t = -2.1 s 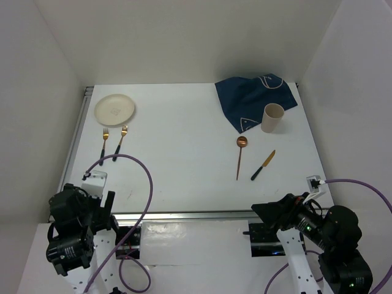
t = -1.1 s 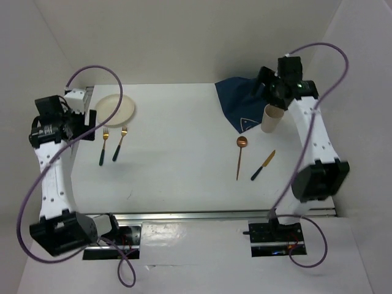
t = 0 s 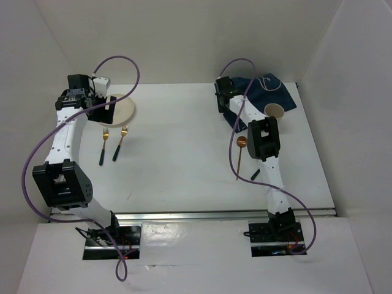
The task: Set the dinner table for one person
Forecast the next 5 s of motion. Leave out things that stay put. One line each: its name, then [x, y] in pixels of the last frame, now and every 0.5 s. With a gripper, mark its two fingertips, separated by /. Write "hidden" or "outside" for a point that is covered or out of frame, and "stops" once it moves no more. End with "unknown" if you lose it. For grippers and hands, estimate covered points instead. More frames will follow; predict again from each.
navy cloth placemat: [252, 100] [235, 107] [171, 132] [166, 147] [166, 147] [165, 146] [165, 146] [168, 142] [177, 132] [179, 131] [178, 156]
robot's left gripper: [93, 116]/[112, 120] [94, 117]/[113, 121] [93, 116]/[112, 120] [120, 119]/[137, 129] [161, 157]/[168, 176] [170, 169]/[176, 188] [167, 176]/[172, 189] [166, 177]/[166, 177] [135, 116]/[135, 116] [94, 114]/[94, 114] [114, 120]/[114, 120]
robot's right gripper: [224, 112]/[224, 112] [207, 107]/[207, 107] [176, 115]/[176, 115] [189, 127]/[195, 129] [204, 136]/[217, 140] [198, 145]/[212, 146] [201, 147]/[207, 147] [204, 149]/[204, 149] [220, 125]/[220, 125] [254, 105]/[254, 105] [232, 123]/[232, 123]

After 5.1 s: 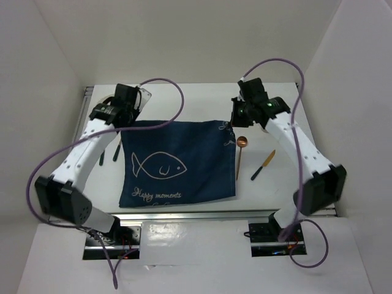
navy cloth placemat: [178, 162] [179, 157] [180, 151] [181, 150] [184, 156] stops
robot's left gripper: [121, 123]/[121, 123] [131, 115]/[131, 115] [125, 105]/[141, 112] [124, 144]/[137, 152] [128, 158]/[141, 168] [128, 157]/[141, 166] [128, 151]/[142, 160] [122, 136]/[139, 143] [88, 99]/[105, 96] [84, 123]/[98, 117] [93, 126]/[103, 121]
robot's right gripper: [231, 124]/[231, 124] [225, 113]/[225, 113] [221, 110]/[233, 110] [216, 152]/[216, 152] [224, 164]/[224, 164] [224, 159]/[224, 159] [224, 159]/[224, 159] [214, 146]/[225, 147] [210, 141]/[221, 143] [208, 146]/[217, 147] [207, 146]/[216, 147]

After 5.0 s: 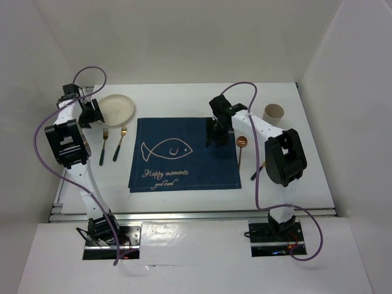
cream plate: [115, 110] [123, 116] [128, 108] [158, 130] [186, 156] stops
copper spoon: [240, 157] [240, 157] [240, 157] [240, 157] [240, 157] [240, 157] [240, 157] [242, 156] [242, 149] [233, 149] [223, 160]
robot's left gripper: [92, 127]/[104, 121] [106, 121]/[106, 121] [105, 114]/[105, 114] [156, 126]/[156, 126] [170, 145]/[170, 145] [172, 146]/[172, 146] [169, 145]/[174, 148] [163, 140]/[170, 143] [145, 135]/[152, 138] [119, 135]/[127, 136] [117, 137]/[125, 139]
robot's right gripper: [206, 146]/[216, 146] [209, 148]/[219, 148] [212, 153]/[221, 153] [232, 139]/[242, 143] [240, 150]/[250, 155] [239, 152]/[250, 157] [240, 159]/[247, 161] [242, 158]/[246, 159] [244, 153]/[244, 153] [232, 143]/[232, 143] [223, 162]/[223, 162]

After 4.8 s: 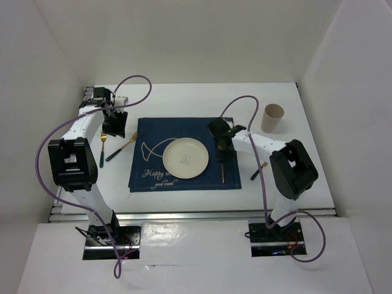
gold knife with dark handle: [263, 165] [263, 165] [263, 165] [263, 165] [263, 165] [263, 165] [263, 165] [263, 165] [256, 158] [224, 156] [216, 157]
robot's left gripper: [117, 135]/[125, 137] [117, 138]/[125, 139] [111, 142]/[120, 143] [92, 128]/[105, 132] [93, 142]/[105, 145] [100, 144]/[110, 146] [101, 148]/[112, 150] [101, 148]/[112, 150] [101, 149]/[112, 151] [101, 149]/[112, 151] [101, 152]/[111, 154]
robot's right gripper: [223, 160]/[223, 160] [225, 161]/[225, 161] [224, 159]/[232, 160] [212, 145]/[231, 146] [207, 133]/[227, 134] [249, 152]/[264, 158] [260, 164]/[270, 172] [253, 169]/[260, 173] [256, 170]/[257, 170] [219, 161]/[221, 161] [214, 165]/[216, 165]

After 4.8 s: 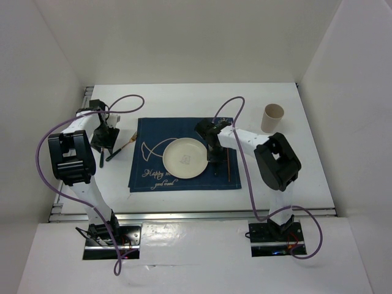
beige cup: [272, 118] [272, 118] [272, 118] [272, 118] [272, 118] [272, 118] [272, 118] [271, 117] [264, 114] [225, 114] [220, 119]
robot's right gripper: [215, 165]/[217, 165] [214, 168]/[216, 169] [215, 170]/[217, 170] [216, 172]/[218, 172] [216, 172]/[218, 172] [213, 169]/[223, 169] [254, 113]/[269, 120] [278, 106]/[290, 115] [279, 117]/[280, 117] [232, 112]/[233, 112] [230, 117]/[230, 117]

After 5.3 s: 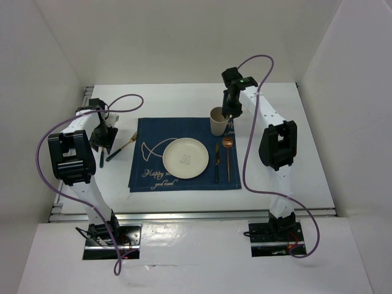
gold fork with dark handle: [123, 146] [123, 146] [123, 146] [122, 146] [120, 144] [133, 142] [142, 148] [143, 155] stops
robot's left gripper: [98, 151]/[109, 153] [103, 147]/[115, 152] [111, 146]/[121, 156] [115, 148]/[118, 151] [117, 151]/[117, 151] [129, 142]/[129, 142] [144, 161]/[144, 161] [142, 163]/[142, 163] [136, 162]/[146, 163] [108, 136]/[128, 141] [89, 154]/[108, 156]
robot's right gripper: [226, 117]/[232, 118] [217, 113]/[236, 115] [222, 100]/[243, 103] [226, 112]/[246, 115] [229, 110]/[250, 113] [232, 115]/[253, 119] [237, 117]/[258, 121] [238, 118]/[260, 122] [238, 120]/[260, 124] [236, 124]/[257, 127] [229, 127]/[249, 130]

